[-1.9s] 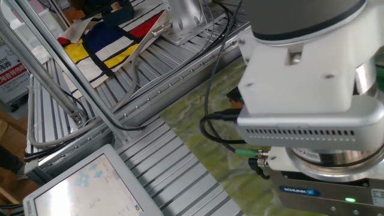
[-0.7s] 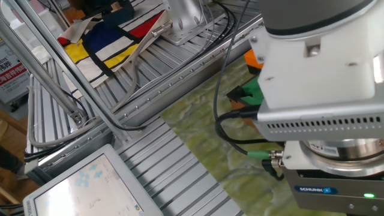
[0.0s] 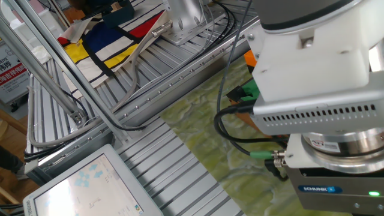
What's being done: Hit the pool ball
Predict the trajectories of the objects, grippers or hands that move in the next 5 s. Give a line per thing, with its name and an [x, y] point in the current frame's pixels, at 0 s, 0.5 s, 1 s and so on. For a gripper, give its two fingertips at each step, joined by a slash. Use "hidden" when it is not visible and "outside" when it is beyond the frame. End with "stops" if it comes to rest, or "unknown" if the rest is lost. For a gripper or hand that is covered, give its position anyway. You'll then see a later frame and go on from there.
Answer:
wooden pool cue: hidden hidden [365, 207] [365, 208] [362, 212] [351, 215] [342, 215] [340, 215] [342, 215] [345, 215] [346, 215]

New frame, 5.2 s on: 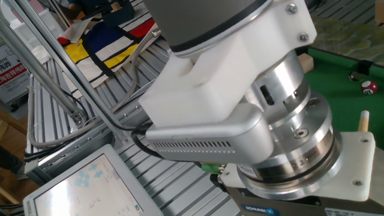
wooden pool cue: [347, 215] [349, 213] [354, 195] [358, 184] [364, 182] [369, 181] [370, 179] [374, 181] hidden hidden hidden
robot gripper: outside outside [343, 214]/[359, 215] [349, 210]/[363, 211] [356, 208]/[370, 209] [362, 207]/[376, 208] [362, 206]/[377, 207] [368, 208]/[382, 208] [383, 210]/[383, 210] outside outside

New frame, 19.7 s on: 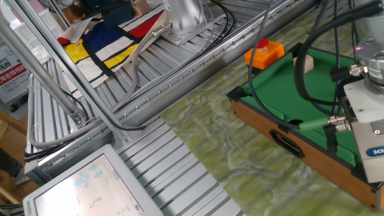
wooden pool cue: hidden hidden hidden hidden hidden [373, 161] [366, 150] [372, 147] [378, 147] hidden hidden
robot gripper: outside outside outside outside outside [365, 196]/[383, 195] [360, 184]/[379, 183] [365, 181]/[382, 180] [373, 183]/[383, 182] [379, 186]/[383, 184] [383, 187]/[383, 186]

